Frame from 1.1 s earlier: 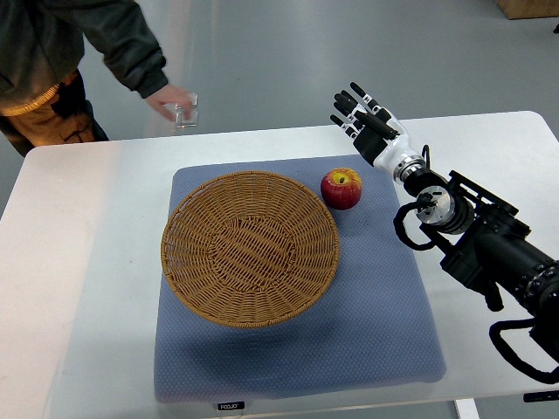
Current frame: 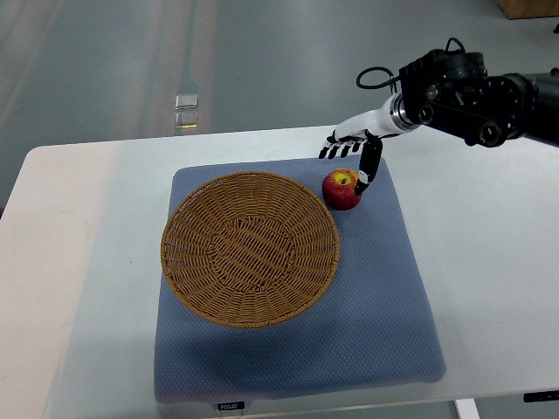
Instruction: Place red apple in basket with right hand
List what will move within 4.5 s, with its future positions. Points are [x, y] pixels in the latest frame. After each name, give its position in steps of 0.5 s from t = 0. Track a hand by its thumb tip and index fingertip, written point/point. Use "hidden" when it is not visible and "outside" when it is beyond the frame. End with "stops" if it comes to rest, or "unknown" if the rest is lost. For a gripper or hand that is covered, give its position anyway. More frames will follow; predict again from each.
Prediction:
red apple: [341, 189] [341, 189] [341, 186] [320, 138] [265, 161] [227, 212] [238, 233] [247, 240] stops
black and white robot hand: [358, 192]/[321, 156] [358, 203]/[323, 164] [354, 202]/[327, 169] [336, 155]/[304, 119] [283, 177]/[247, 139] [247, 228]/[210, 189] [257, 248]/[221, 212] [265, 257]/[219, 219] [304, 133]/[270, 118] [352, 84]/[331, 82]

